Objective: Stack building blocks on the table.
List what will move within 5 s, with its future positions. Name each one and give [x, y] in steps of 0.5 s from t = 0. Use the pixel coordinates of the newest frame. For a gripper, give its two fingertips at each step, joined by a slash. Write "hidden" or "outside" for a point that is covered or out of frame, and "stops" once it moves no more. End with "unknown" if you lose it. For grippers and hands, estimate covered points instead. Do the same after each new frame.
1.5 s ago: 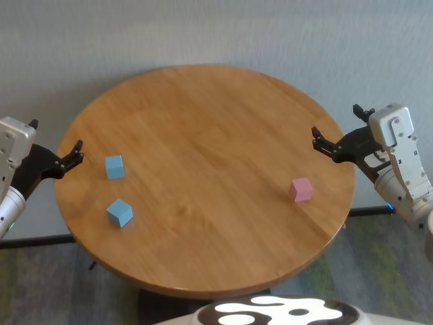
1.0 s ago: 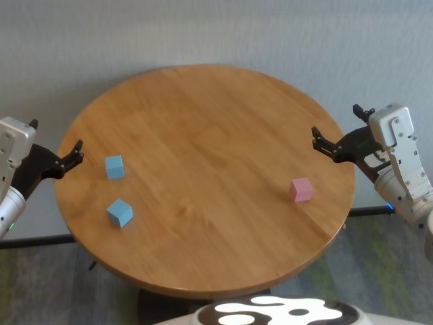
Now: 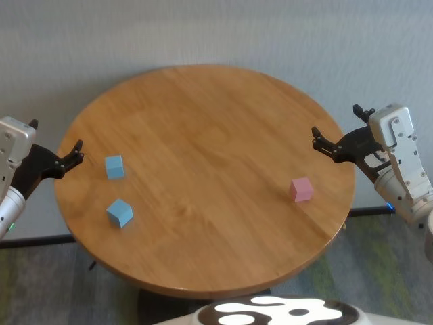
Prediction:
left gripper: [35, 122]/[80, 142] [38, 123]/[83, 144] [41, 125]/[85, 146] [59, 139]/[100, 161] [92, 170]/[126, 196] [105, 188]/[136, 214] [106, 193]/[137, 217] [107, 194]/[139, 216] [107, 195]/[138, 216] [105, 201]/[136, 220] [103, 200]/[134, 220]

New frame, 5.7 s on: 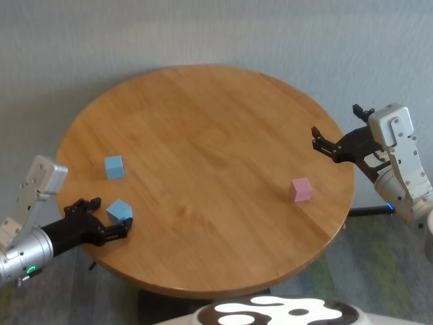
blue cube block: [120, 213] [119, 212] [122, 211] [139, 210] [170, 203] [189, 193] [201, 190] [212, 191] [219, 192] stops
left gripper: [99, 202]/[130, 221] [103, 203]/[127, 218] [110, 207]/[130, 218] [127, 208]/[146, 218] [158, 200]/[175, 212] [178, 189]/[194, 202] [190, 186]/[205, 198] [201, 186]/[216, 199] [209, 187]/[224, 200] stops

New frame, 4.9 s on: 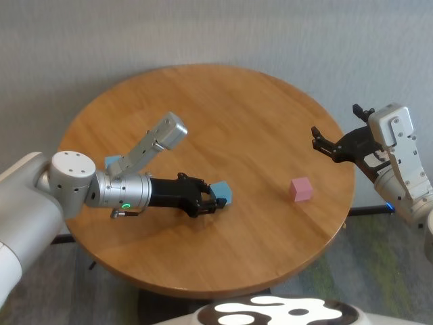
left gripper: [210, 189]/[225, 202] [211, 188]/[225, 203] [213, 183]/[227, 206] [205, 173]/[225, 202] [187, 146]/[211, 173] [169, 119]/[198, 145] [160, 103]/[191, 127] [165, 101]/[196, 126] [169, 100]/[201, 124] stops

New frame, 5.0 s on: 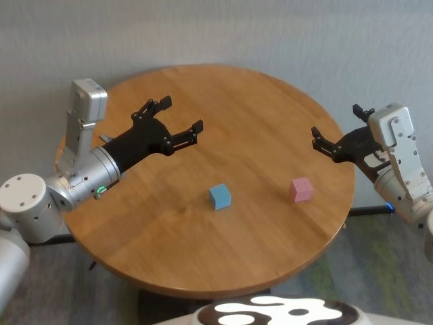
right gripper: [315, 129]/[356, 107] [315, 129]/[356, 107] [315, 129]/[356, 107] [315, 129]/[356, 107] [315, 129]/[356, 107] [315, 129]/[356, 107] [314, 130]/[354, 108] [298, 154]/[335, 132] [305, 169]/[345, 154] [302, 183]/[344, 172] [296, 195]/[338, 183]

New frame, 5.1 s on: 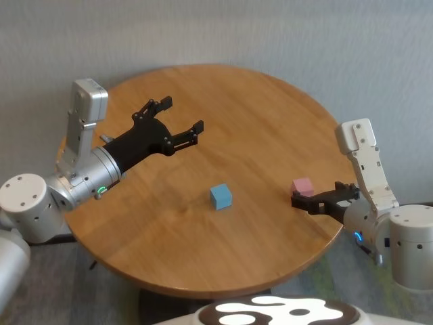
right gripper: [294, 197]/[337, 186] [286, 192]/[330, 182] [281, 189]/[325, 179] [281, 188]/[324, 179] [280, 188]/[323, 180] [282, 188]/[323, 180] [284, 187]/[320, 180] [289, 186]/[315, 181] [292, 186]/[313, 181] [289, 184]/[311, 179] [285, 180]/[307, 175]

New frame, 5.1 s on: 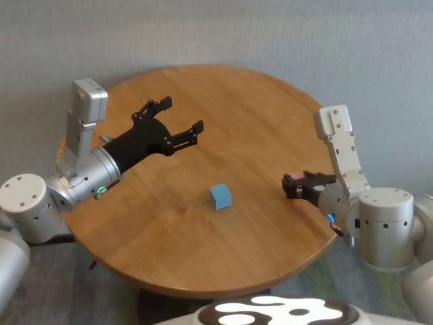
pink cube block: [297, 183] [271, 173] [247, 171] [229, 173] [225, 176] [225, 181] [223, 186] [222, 187] stops
right gripper: [285, 180]/[306, 175] [259, 170]/[280, 163] [235, 168]/[255, 160] [217, 170]/[237, 162] [214, 174]/[233, 165] [213, 180]/[233, 170] [211, 185]/[231, 175] stops

